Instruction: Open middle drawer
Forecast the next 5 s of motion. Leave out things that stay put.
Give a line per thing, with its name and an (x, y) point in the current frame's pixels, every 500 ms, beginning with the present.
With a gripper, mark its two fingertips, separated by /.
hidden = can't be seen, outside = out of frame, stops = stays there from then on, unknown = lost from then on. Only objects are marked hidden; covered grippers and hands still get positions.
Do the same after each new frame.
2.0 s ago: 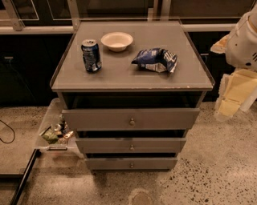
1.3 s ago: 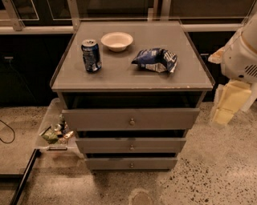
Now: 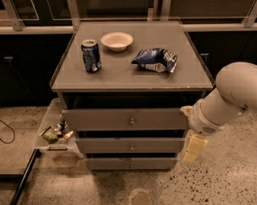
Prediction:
robot gripper: (181, 109)/(188, 161) (176, 116)/(185, 169) (173, 123)/(181, 175) (171, 127)/(178, 176) (171, 129)/(175, 176) (171, 132)/(174, 178) (170, 133)/(173, 178) (168, 133)/(171, 178) (166, 134)/(170, 178) (164, 134)/(169, 177) (163, 133)/(168, 175)

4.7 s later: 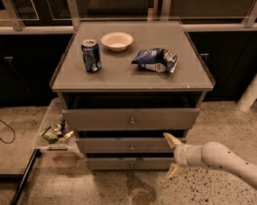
robot gripper: (164, 134)/(168, 177) (163, 133)/(168, 174) (162, 132)/(169, 171) (160, 132)/(167, 170) (159, 131)/(165, 168) (158, 131)/(163, 167) (158, 131)/(162, 165) (158, 132)/(160, 160) (157, 134)/(158, 155) (157, 136)/(157, 151) (158, 137)/(158, 152)

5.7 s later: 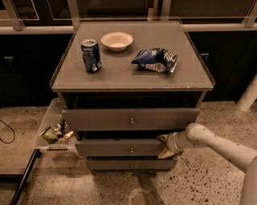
gray middle drawer: (131, 143) (131, 144) (131, 146) (131, 146) (131, 146) (131, 147) (130, 148) (130, 149) stops
robot gripper: (158, 137)/(159, 157) (158, 139)/(158, 153) (158, 143)/(158, 156) (158, 143)/(158, 155) (158, 143)/(158, 155) (157, 144)/(159, 161) (158, 146)/(159, 162) (158, 148)/(158, 162) (158, 150)/(158, 163) (158, 150)/(159, 164) (159, 151)/(161, 168)

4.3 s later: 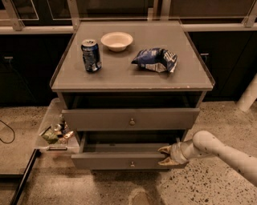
gray middle drawer: (130, 150) (130, 151) (130, 151) (130, 154) (130, 155) (129, 155) (129, 156) (129, 157) (129, 160) (129, 163) (129, 164)
robot gripper: (158, 150)/(159, 163) (159, 151)/(160, 167) (160, 151)/(162, 170) (162, 157)/(163, 172) (162, 160)/(163, 174) (162, 160)/(163, 175) (161, 161)/(164, 181) (161, 164)/(165, 186) (163, 170)/(166, 187) (164, 176)/(167, 190) (165, 178)/(168, 192)

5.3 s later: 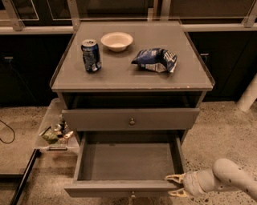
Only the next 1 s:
robot gripper: (165, 178)/(169, 193) (166, 175)/(176, 203) (167, 167)/(187, 203)

